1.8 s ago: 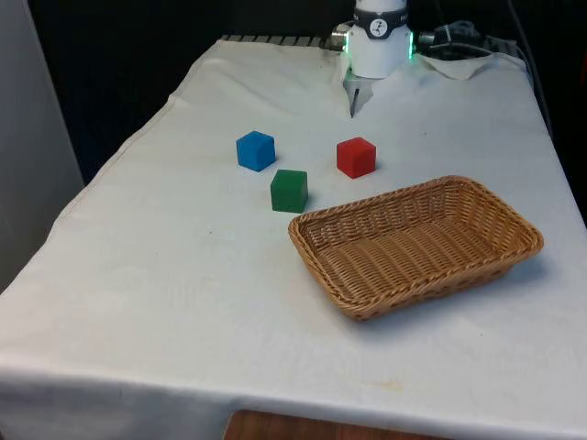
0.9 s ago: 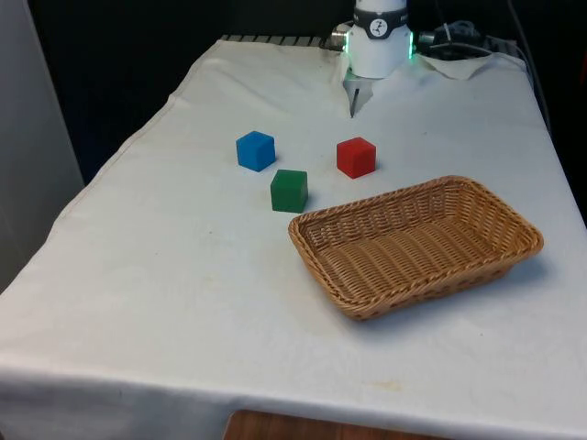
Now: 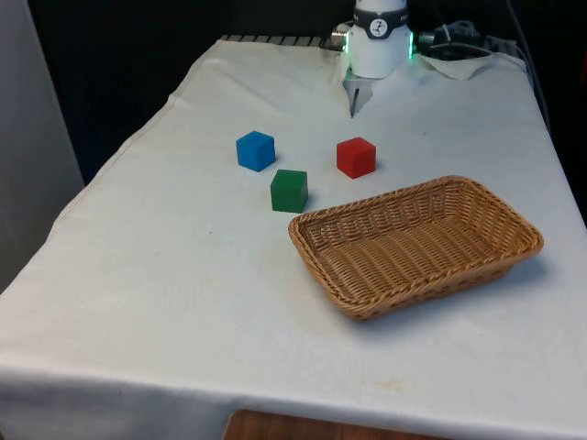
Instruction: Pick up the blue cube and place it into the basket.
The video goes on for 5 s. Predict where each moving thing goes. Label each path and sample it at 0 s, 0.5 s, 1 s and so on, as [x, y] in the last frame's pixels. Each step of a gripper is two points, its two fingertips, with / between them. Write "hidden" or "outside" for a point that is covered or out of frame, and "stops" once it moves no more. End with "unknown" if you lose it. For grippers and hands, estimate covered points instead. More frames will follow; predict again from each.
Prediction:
black two-finger gripper: outside [285, 5]/[347, 13] [284, 15]/[344, 25] [279, 29]/[336, 40] [271, 42]/[325, 52] [258, 56]/[309, 67] [245, 71]/[291, 83] [237, 85]/[282, 99] [233, 100]/[277, 115] [230, 114]/[273, 129] [231, 123]/[273, 140]

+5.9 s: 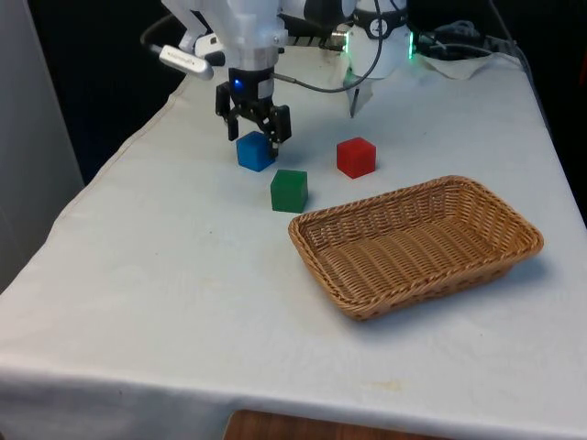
blue cube: [256, 151] [254, 151] [252, 149] [250, 136] [250, 109] [250, 82] [247, 62] [242, 43] [238, 24] [246, 24] [258, 28]
black two-finger gripper: [233, 139]/[272, 158] [236, 143]/[269, 160] [239, 143]/[263, 159] [237, 130]/[263, 146] [236, 104]/[263, 119] [235, 77]/[264, 92] [231, 57]/[262, 72] [227, 38]/[259, 54] [222, 19]/[256, 35] [230, 21]/[265, 34] [241, 28]/[277, 38]

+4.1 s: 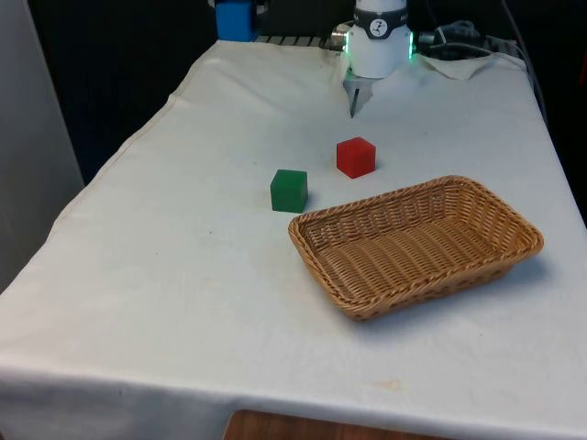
blue cube: [237, 20] [248, 25] [260, 29] [276, 37] [293, 48] [315, 59] [342, 72] [372, 99] [402, 125] [419, 163] [428, 208]
black two-finger gripper: [221, 16]/[256, 31] [232, 22]/[268, 35] [243, 29]/[280, 39] [256, 39]/[295, 47] [271, 50]/[312, 58] [293, 63]/[335, 70] [320, 78]/[364, 83] [350, 106]/[394, 110] [379, 134]/[425, 136] [396, 172]/[442, 173] [406, 216]/[451, 217]

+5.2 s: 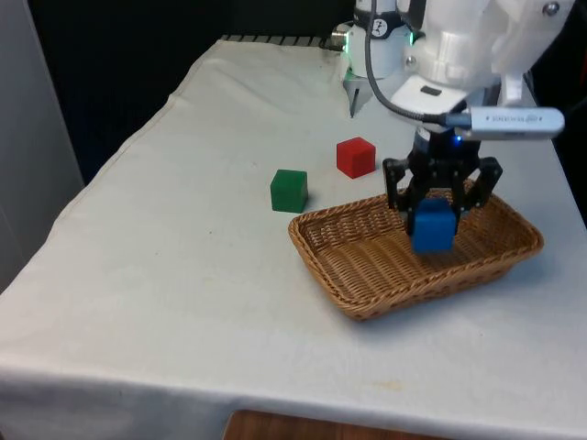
blue cube: [432, 225] [435, 243] stops
black two-finger gripper: [410, 234]/[454, 235] [405, 246]/[460, 245] [399, 243]/[467, 242] [399, 216]/[472, 215] [380, 169]/[453, 170] [344, 138]/[419, 141] [309, 128]/[384, 131] [281, 122]/[356, 126] [281, 117]/[355, 122] [282, 114]/[355, 121] [283, 105]/[354, 114]

